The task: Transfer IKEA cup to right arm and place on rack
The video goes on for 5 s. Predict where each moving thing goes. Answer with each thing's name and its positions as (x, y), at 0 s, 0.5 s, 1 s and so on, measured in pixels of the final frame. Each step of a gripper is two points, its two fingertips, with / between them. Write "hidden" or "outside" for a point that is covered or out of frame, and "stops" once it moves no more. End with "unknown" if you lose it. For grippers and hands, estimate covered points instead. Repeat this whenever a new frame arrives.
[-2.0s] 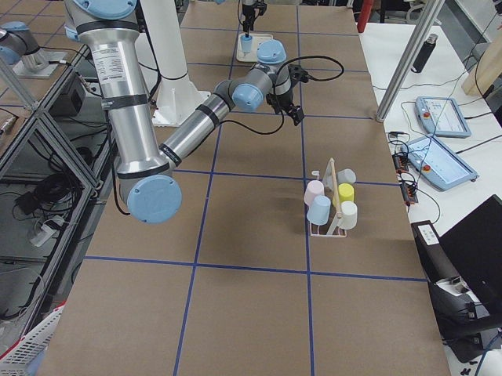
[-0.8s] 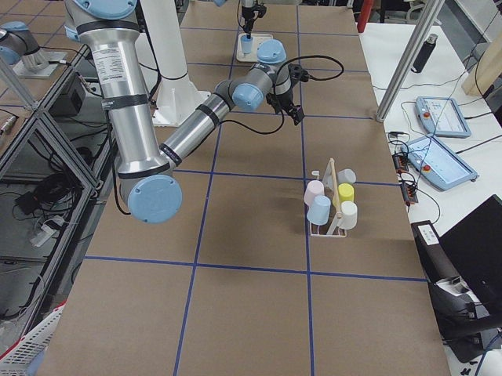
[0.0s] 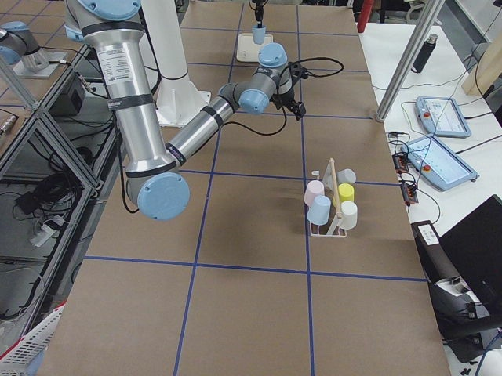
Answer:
light blue cup: (259, 34) (268, 28) (272, 28) (272, 33) (272, 38) (271, 42) (270, 45) (269, 47) (269, 47) (269, 47) (274, 52)
robot's left gripper: (260, 29)/(260, 29) (269, 25)/(269, 25) (273, 22)/(273, 22) (273, 30)/(273, 30) (270, 38)/(270, 37) (268, 43)/(268, 43) (269, 45)/(269, 45) (270, 45)/(270, 45) (270, 45)/(270, 45) (269, 45)/(270, 42) (274, 40)/(277, 34)
robot's right gripper: (280, 109)/(298, 118) (280, 96)/(298, 103) (271, 74)/(288, 79) (263, 63)/(279, 67) (260, 59)/(277, 62) (260, 58)/(277, 61) (260, 56)/(277, 60) (261, 56)/(276, 59) (262, 56)/(275, 58) stops

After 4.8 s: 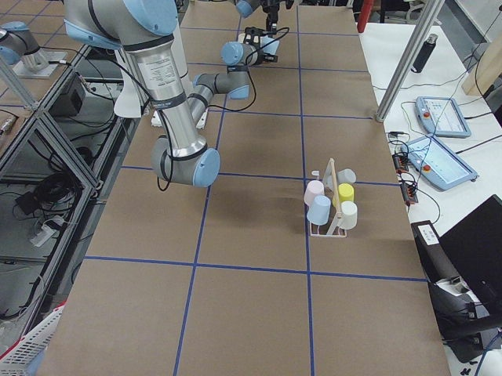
light blue cup: (269, 47) (281, 60) (293, 73) (304, 96) (314, 119) (320, 134) (317, 147) (315, 161) (313, 165) stops
robot's left gripper: (270, 42)/(273, 36) (278, 38)/(280, 35) (284, 28)/(282, 31) (282, 13)/(277, 18) stops
robot's right gripper: (263, 56)/(275, 58) (273, 65)/(285, 67) (286, 84)/(298, 86) (299, 109)/(314, 108) (309, 131)/(326, 126) (317, 145)/(334, 139) (316, 161)/(333, 154) (312, 170)/(328, 164) (310, 173)/(326, 167) stops

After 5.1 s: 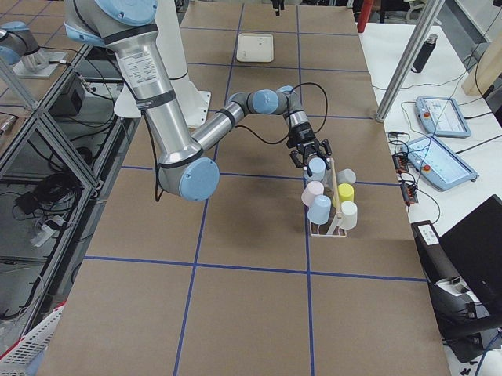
robot's left gripper: (282, 11)/(278, 16) (282, 11)/(278, 16) (283, 11)/(278, 16) (283, 9)/(279, 14) outside/(280, 4) outside outside outside outside stops
robot's right gripper: (312, 176)/(328, 170) (313, 178)/(329, 171) (311, 176)/(332, 167) (320, 162)/(344, 155) (320, 160)/(348, 163) (315, 178)/(337, 194) (281, 227)/(290, 253) (255, 249)/(259, 277) (266, 242)/(270, 269) stops

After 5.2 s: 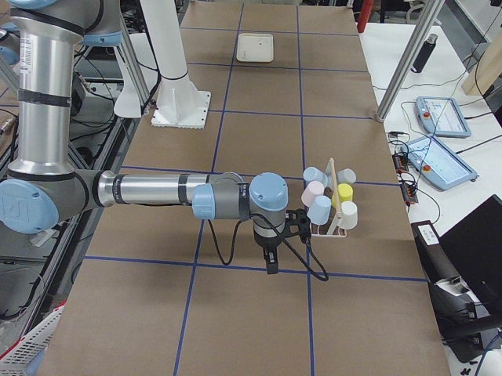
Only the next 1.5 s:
robot's right gripper: (267, 240)/(271, 268) (266, 242)/(270, 269) (266, 242)/(269, 270) (259, 245)/(261, 273)

